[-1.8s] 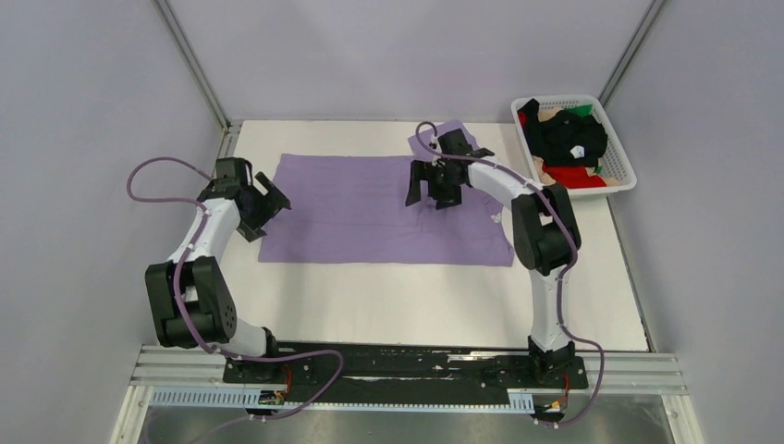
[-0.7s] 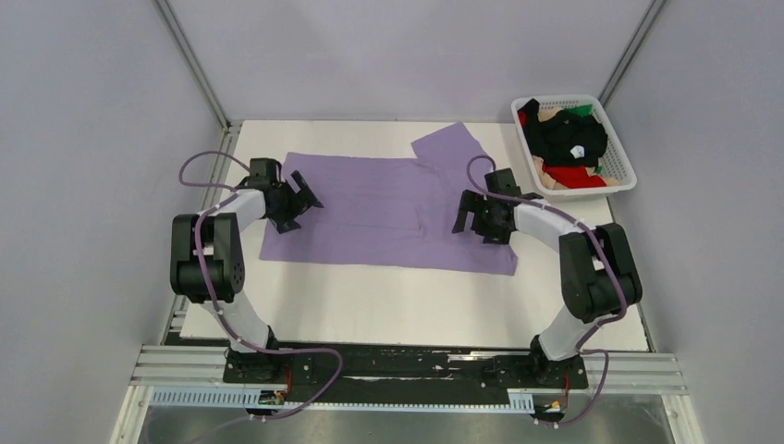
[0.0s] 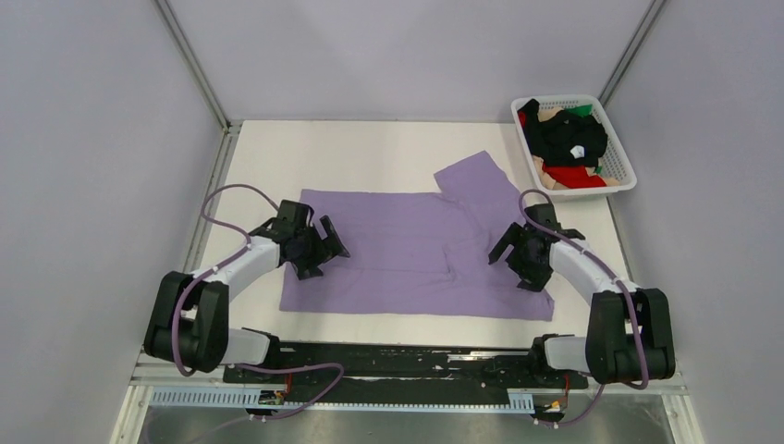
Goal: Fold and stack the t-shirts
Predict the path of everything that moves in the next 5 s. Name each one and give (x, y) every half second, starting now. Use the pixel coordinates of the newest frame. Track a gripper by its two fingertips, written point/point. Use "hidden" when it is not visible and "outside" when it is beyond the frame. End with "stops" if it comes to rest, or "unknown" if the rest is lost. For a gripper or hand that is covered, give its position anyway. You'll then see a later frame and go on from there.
robot's left gripper: (322, 273)/(348, 256) (311, 261)/(339, 244) (285, 206)/(311, 188) (293, 194)/(310, 185) (300, 196)/(313, 192) (310, 196)/(310, 196) (309, 205)/(309, 205) (312, 202)/(312, 202) (312, 202)/(312, 202) (312, 202)/(312, 202) (307, 206)/(307, 206)
robot's right gripper: (492, 263)/(521, 285) (506, 269)/(536, 292) (495, 211)/(525, 228) (492, 216)/(522, 232) (492, 220)/(522, 236) (495, 221)/(526, 237) (487, 198)/(518, 212) (467, 145)/(490, 151) (466, 158)/(484, 161) (478, 162)/(479, 162) (484, 175)/(485, 176)

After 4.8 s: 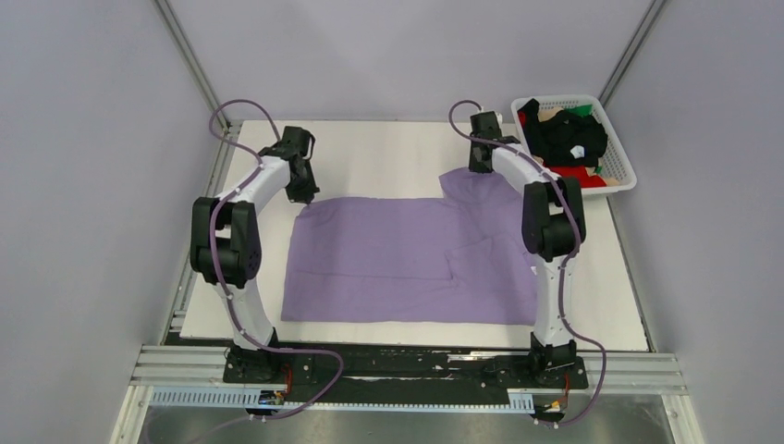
purple t-shirt: (421, 255) (420, 261) (419, 275) (419, 278) (419, 278) (419, 278) (417, 278) (406, 276) stops
robot's left gripper: (310, 201)/(310, 201) (305, 218)/(305, 218) (296, 233)/(296, 233) (290, 243)/(290, 243) (263, 259)/(295, 245) (312, 243)/(341, 229) (309, 259)/(335, 243) (301, 257)/(328, 241) stops
robot's right gripper: (480, 169)/(481, 170) (491, 194)/(492, 194) (508, 219)/(509, 219) (507, 253)/(509, 253) (484, 292)/(524, 297) (457, 254)/(493, 265) (496, 284)/(527, 309) (467, 250)/(497, 269) (472, 286)/(504, 307) (489, 284)/(519, 312) (470, 265)/(498, 290)

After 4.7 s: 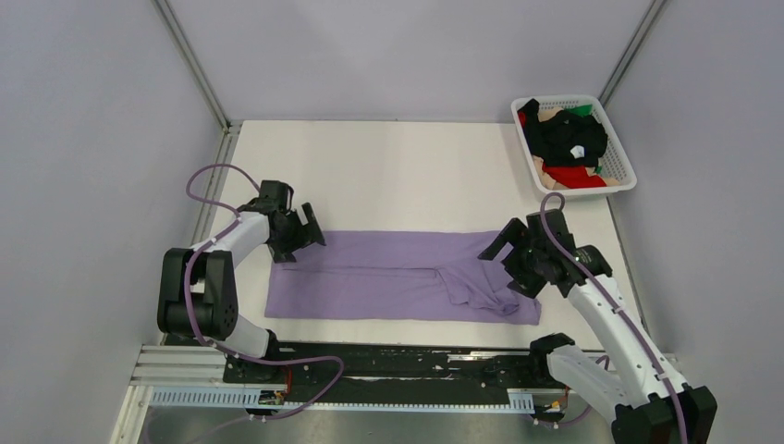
purple t-shirt: (403, 276) (402, 273) (396, 266) (379, 235) (401, 230) (411, 228) stops
robot's left gripper: (296, 258)/(323, 243) (296, 257)/(324, 242) (296, 263)/(324, 248) (321, 287)/(349, 273) (380, 297)/(404, 289) (396, 303)/(422, 305) (355, 305)/(385, 309) (353, 328)/(372, 328) (369, 328)/(372, 328) (368, 328)/(368, 328) (376, 313)/(376, 313)
robot's right gripper: (480, 258)/(508, 284) (474, 279)/(501, 305) (470, 257)/(495, 283) (436, 154)/(456, 175) (423, 127)/(440, 145) (427, 123)/(450, 135) (447, 180)/(474, 191) (436, 300)/(462, 308) (446, 330)/(464, 335) (447, 332)/(448, 332) (443, 326)/(444, 326)

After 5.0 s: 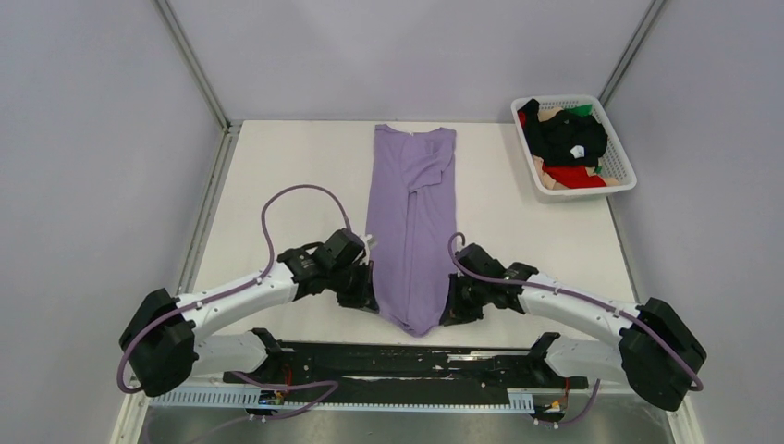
purple t-shirt: (413, 227) (413, 204) (413, 195) (413, 194) (413, 193) (413, 193) (413, 193) (412, 196) (413, 221) (416, 215) (418, 207)
robot's left gripper: (377, 309)/(377, 309) (384, 236)/(384, 236) (382, 197)/(382, 197) (378, 196)/(381, 195) (356, 188)/(382, 180) (349, 260)/(374, 250) (365, 255)/(377, 251) (375, 251)/(375, 251) (360, 286)/(360, 286) (371, 219)/(371, 219) (375, 181)/(375, 181)
robot's right gripper: (442, 322)/(442, 322) (440, 251)/(441, 251) (443, 210)/(443, 210) (443, 202)/(446, 203) (437, 190)/(466, 201) (450, 251)/(467, 258) (450, 252)/(457, 256) (447, 254)/(448, 254) (449, 291)/(450, 291) (464, 224)/(465, 224) (470, 183)/(471, 183)

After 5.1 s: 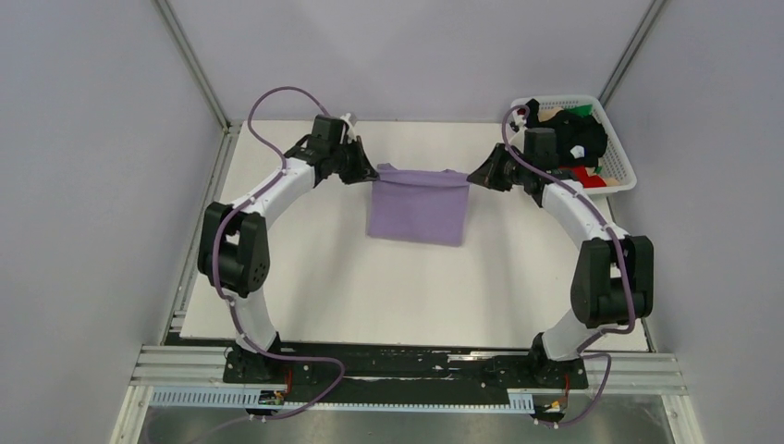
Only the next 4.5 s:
purple t-shirt: (419, 206) (416, 202) (416, 202) (420, 202) (404, 199) (321, 179) (289, 166) (264, 163) stops
robot's left gripper: (376, 176)/(376, 176) (376, 173)/(382, 171) (357, 176)/(382, 168) (373, 202)/(383, 200) (384, 198)/(384, 198) (284, 168)/(284, 168) (246, 154)/(246, 154) (218, 161)/(247, 155) (239, 140)/(270, 128) (297, 217)/(327, 212)
robot's right gripper: (471, 178)/(471, 178) (467, 169)/(469, 171) (472, 162)/(492, 177) (486, 177)/(511, 191) (509, 183)/(541, 197) (516, 186)/(549, 201) (524, 185)/(558, 201) (526, 185)/(561, 201) (522, 194)/(554, 212) (508, 235)/(537, 253)

